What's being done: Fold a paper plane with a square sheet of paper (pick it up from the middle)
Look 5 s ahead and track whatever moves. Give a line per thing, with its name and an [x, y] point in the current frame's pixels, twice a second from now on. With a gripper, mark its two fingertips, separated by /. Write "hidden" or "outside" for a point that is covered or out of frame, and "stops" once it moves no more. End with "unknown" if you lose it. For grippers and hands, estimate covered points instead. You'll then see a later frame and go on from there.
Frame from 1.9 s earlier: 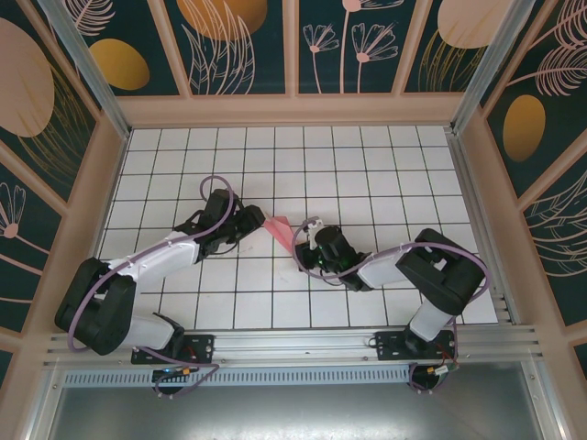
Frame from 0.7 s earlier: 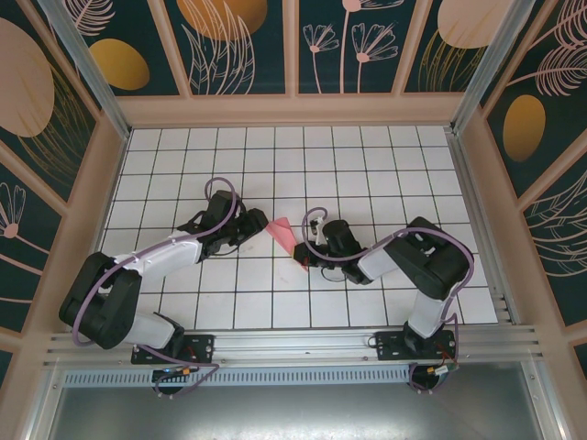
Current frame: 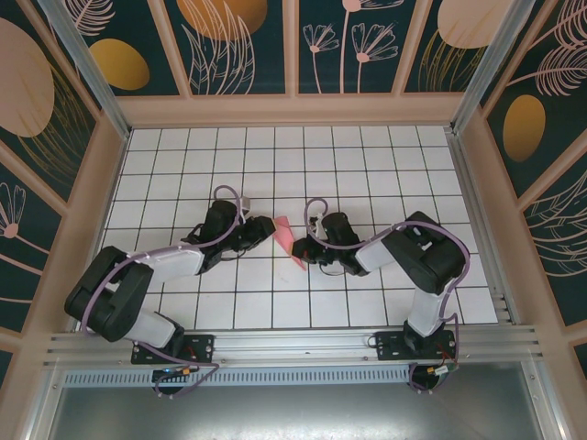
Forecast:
robot's left gripper: [271, 231]/[276, 227] [284, 235]/[289, 231] [288, 234]/[294, 230] stops
robot's right gripper: [291, 251]/[291, 251] [290, 250]/[290, 250] [290, 250]/[291, 250] [290, 250]/[290, 250] [290, 249]/[291, 250] [294, 252]/[296, 253] [295, 255]/[295, 256] [295, 256]/[297, 257] [297, 259]/[298, 259] stops

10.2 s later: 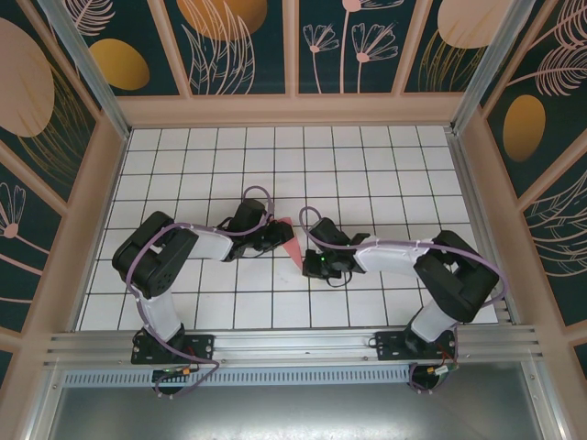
robot's right gripper: [307, 272]/[309, 272] [311, 272]/[313, 272] [298, 252]/[299, 253] [291, 257]/[292, 257] [295, 263]/[296, 263] [303, 272]/[304, 273] [297, 253]/[298, 254] [294, 262]/[295, 262] [304, 278]/[306, 278] [291, 250]/[293, 251] [294, 257]/[295, 257]

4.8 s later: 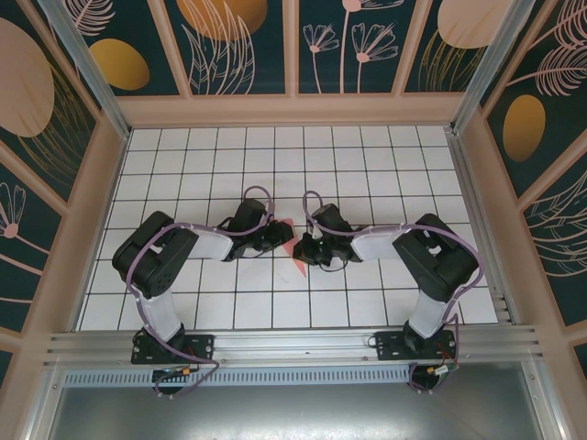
robot's left gripper: [288, 238]/[293, 235] [284, 229]/[294, 224] [286, 224]/[295, 219] [284, 233]/[293, 229] [279, 231]/[288, 226] [271, 225]/[279, 220] [256, 215]/[265, 210] [284, 220]/[289, 217] [282, 231]/[287, 228] stops
robot's right gripper: [294, 256]/[295, 257] [294, 257]/[294, 258] [289, 259]/[290, 260] [289, 260]/[290, 260] [289, 260]/[289, 260] [289, 260]/[289, 260] [289, 260]/[289, 260] [288, 259]/[288, 260] [286, 259]/[286, 259] [278, 251]/[278, 251] [286, 264]/[286, 265]

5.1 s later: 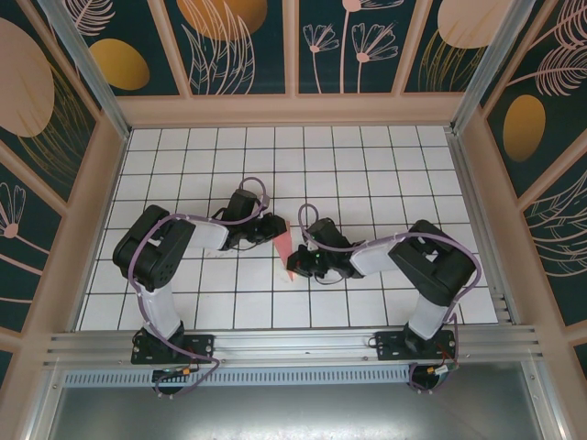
robot's left gripper: [282, 231]/[286, 228] [282, 231]/[286, 228] [282, 231]/[286, 228] [281, 231]/[286, 228] [281, 231]/[286, 228] [281, 231]/[286, 228] [281, 230]/[286, 228] [281, 230]/[286, 228] [276, 228]/[283, 224] [267, 220]/[274, 217] [259, 211]/[267, 207]

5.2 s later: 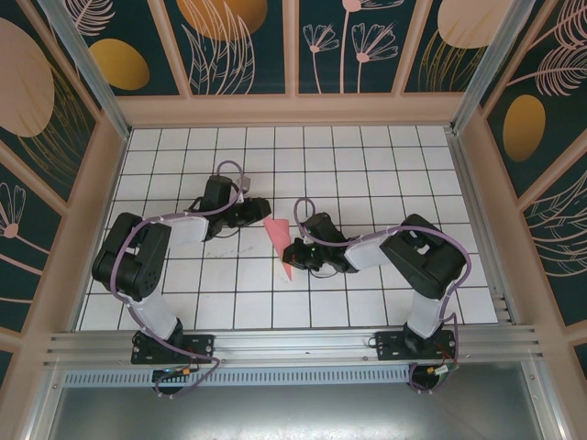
robot's left gripper: [264, 213]/[271, 209] [265, 220]/[272, 216] [254, 213]/[263, 208] [243, 218]/[254, 211] [254, 231]/[275, 224] [262, 230]/[287, 228] [260, 230]/[280, 229] [252, 235]/[263, 235] stops
robot's right gripper: [283, 260]/[283, 260] [283, 260]/[283, 260] [281, 259]/[282, 259] [280, 249]/[285, 251] [317, 239]/[325, 244] [319, 241]/[327, 247] [315, 241]/[323, 247] [293, 243]/[302, 248] [280, 247]/[289, 251] [275, 249]/[284, 252] [274, 250]/[277, 251]

